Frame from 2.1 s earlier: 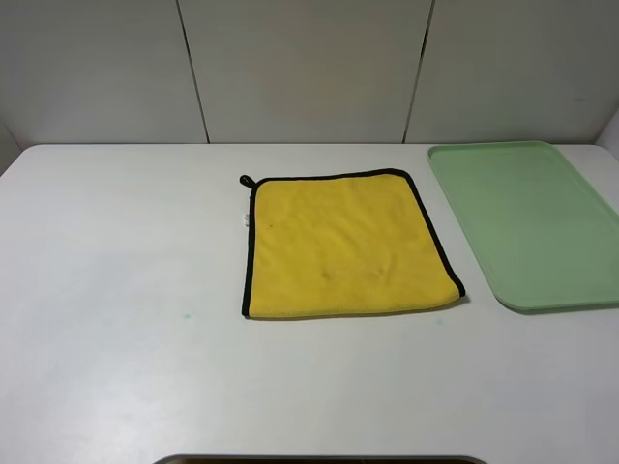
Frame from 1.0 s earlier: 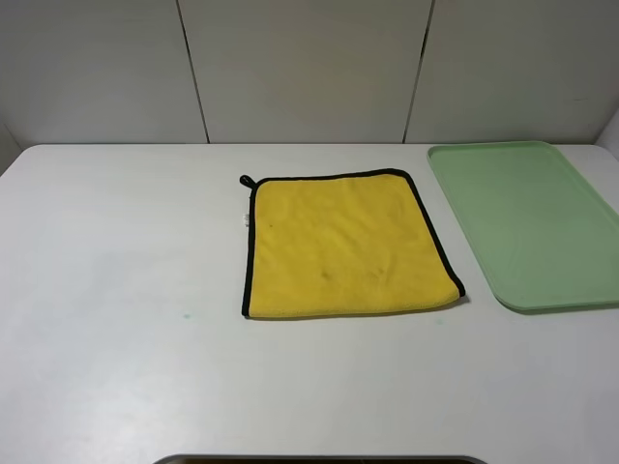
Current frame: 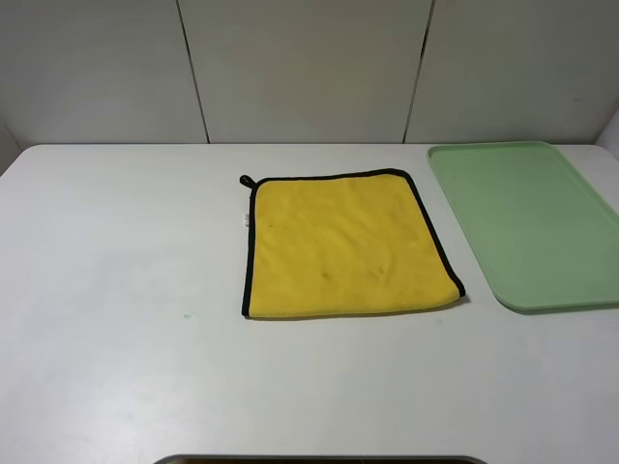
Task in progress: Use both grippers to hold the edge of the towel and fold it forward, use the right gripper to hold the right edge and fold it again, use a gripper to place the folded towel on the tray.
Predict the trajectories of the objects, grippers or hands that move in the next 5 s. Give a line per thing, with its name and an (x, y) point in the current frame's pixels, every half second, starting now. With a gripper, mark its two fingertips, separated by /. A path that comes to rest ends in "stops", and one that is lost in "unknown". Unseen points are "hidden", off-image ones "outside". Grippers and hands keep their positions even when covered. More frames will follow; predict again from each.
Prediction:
left gripper: outside outside outside (93, 278)/(41, 209) (137, 316)/(117, 236) (167, 335)/(155, 252) (159, 341)/(163, 263) (164, 337)/(166, 261) (169, 332)/(169, 259) (180, 327)/(177, 257) (203, 323)/(198, 258)
right gripper: outside outside outside (521, 144)/(566, 140) (414, 232)/(461, 225) (420, 287)/(431, 239) (446, 318)/(436, 259) (453, 325)/(438, 268) (460, 333)/(440, 276) (462, 338)/(441, 281) (462, 339)/(441, 282)

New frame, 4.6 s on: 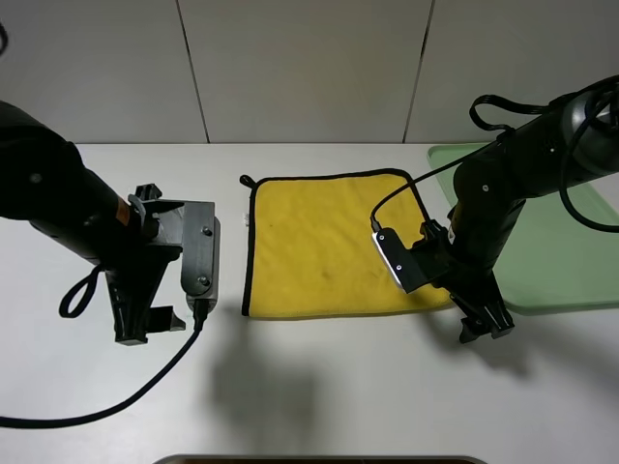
left gripper: (184, 326)/(180, 256) (212, 322)/(206, 258) (260, 325)/(256, 265) (281, 331)/(280, 272) (284, 338)/(287, 281) (285, 329)/(286, 292) (284, 322)/(285, 299) (282, 317)/(283, 304) (278, 305)/(278, 298) (271, 282)/(272, 275) (259, 271)/(260, 264)
right gripper: (462, 339)/(441, 282) (462, 339)/(441, 282) (458, 341)/(439, 283) (451, 343)/(434, 284) (447, 344)/(432, 285) (442, 339)/(431, 291) (437, 329)/(430, 296) (431, 319)/(428, 301) (429, 305)/(428, 298) (429, 289)/(428, 282) (427, 285)/(428, 277)

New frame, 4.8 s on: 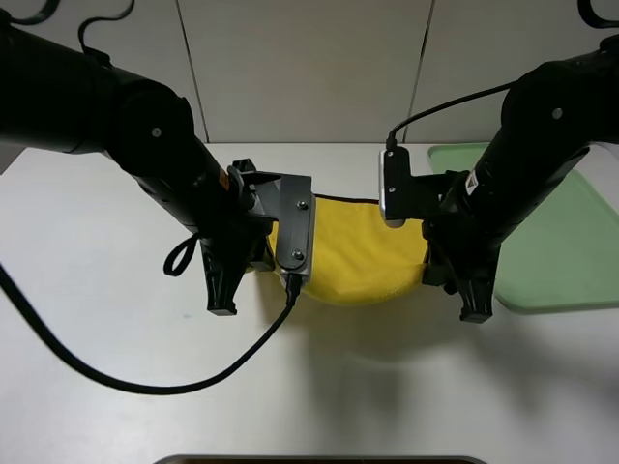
yellow towel with black trim: (344, 249) (330, 260) (315, 270) (315, 280) (325, 288) (336, 288) (342, 285) stops
left gripper: (269, 268)/(270, 261) (245, 277)/(246, 269) (221, 285)/(223, 278) (218, 281)/(221, 274) (233, 276)/(235, 269) (248, 264)/(250, 257) (260, 248)/(261, 241) (271, 241)/(271, 234) (278, 245)/(273, 220) (278, 268)/(266, 211) (260, 261)/(239, 191)
right gripper: (426, 280)/(426, 273) (430, 291)/(431, 283) (435, 301)/(436, 293) (444, 297)/(446, 289) (449, 278)/(451, 270) (440, 262)/(442, 255) (429, 256)/(430, 249) (420, 251)/(421, 244) (410, 255)/(418, 234) (398, 267)/(418, 223) (393, 267)/(417, 220)

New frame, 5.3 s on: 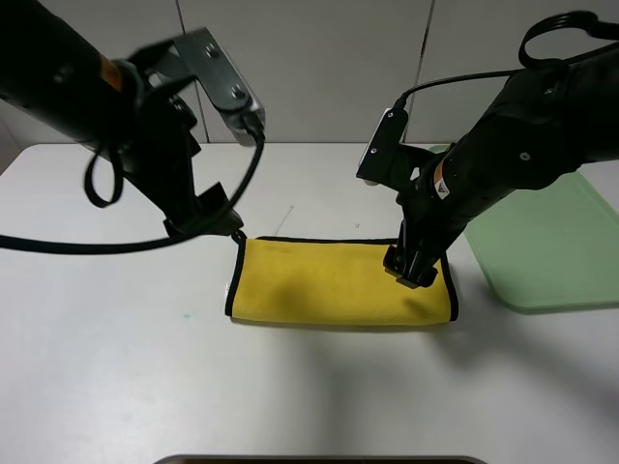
left gripper: (241, 227)/(199, 148) (136, 271)/(76, 197) (73, 297)/(2, 227) outside outside outside outside outside outside outside outside
right gripper: (387, 268)/(416, 220) (378, 269)/(414, 222) (371, 270)/(413, 223) (368, 270)/(413, 224) (364, 271)/(416, 226) (353, 264)/(427, 231) (341, 256)/(440, 236) (359, 260)/(447, 252) (384, 265)/(463, 263) (398, 282)/(472, 277) (408, 283)/(480, 277)

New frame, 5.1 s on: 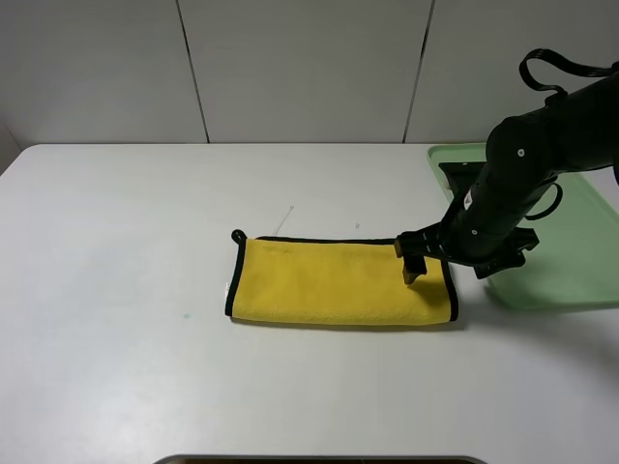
yellow towel with black trim: (341, 282) (341, 283) (342, 283) (349, 281) (349, 276) (346, 256) (343, 236) (367, 209) (369, 212) (352, 225) (343, 235)
right gripper: (409, 282)/(481, 276) (405, 292)/(472, 285) (405, 297)/(459, 289) (418, 291)/(434, 284) (420, 281)/(429, 276) (411, 244)/(418, 239) (402, 206)/(408, 201) (415, 168)/(421, 164) (411, 173)/(417, 169) (374, 192)/(380, 188) (352, 225)/(357, 221)

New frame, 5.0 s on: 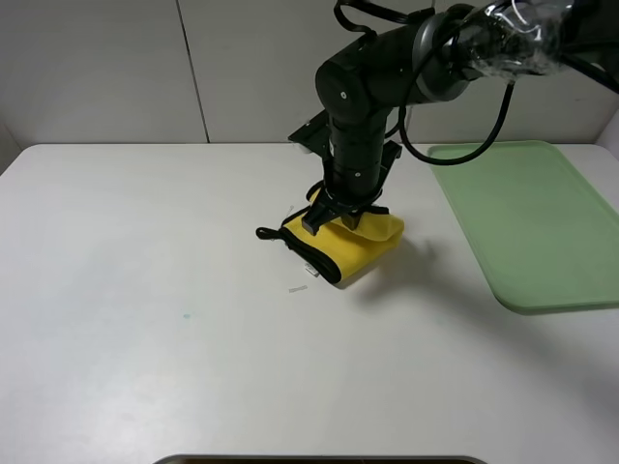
yellow towel with black trim: (342, 236) (341, 236) (340, 236) (340, 235) (340, 234) (340, 234) (341, 234) (342, 234) (345, 230) (354, 223) (411, 198)
right gripper: (350, 228)/(356, 224) (342, 230)/(348, 226) (324, 241)/(366, 210) (325, 236)/(374, 200) (351, 213)/(394, 174) (359, 221)/(398, 184) (354, 232)/(388, 197) (352, 238)/(378, 207) (354, 229)/(363, 220) (363, 224)/(370, 217) (428, 193)/(435, 188)

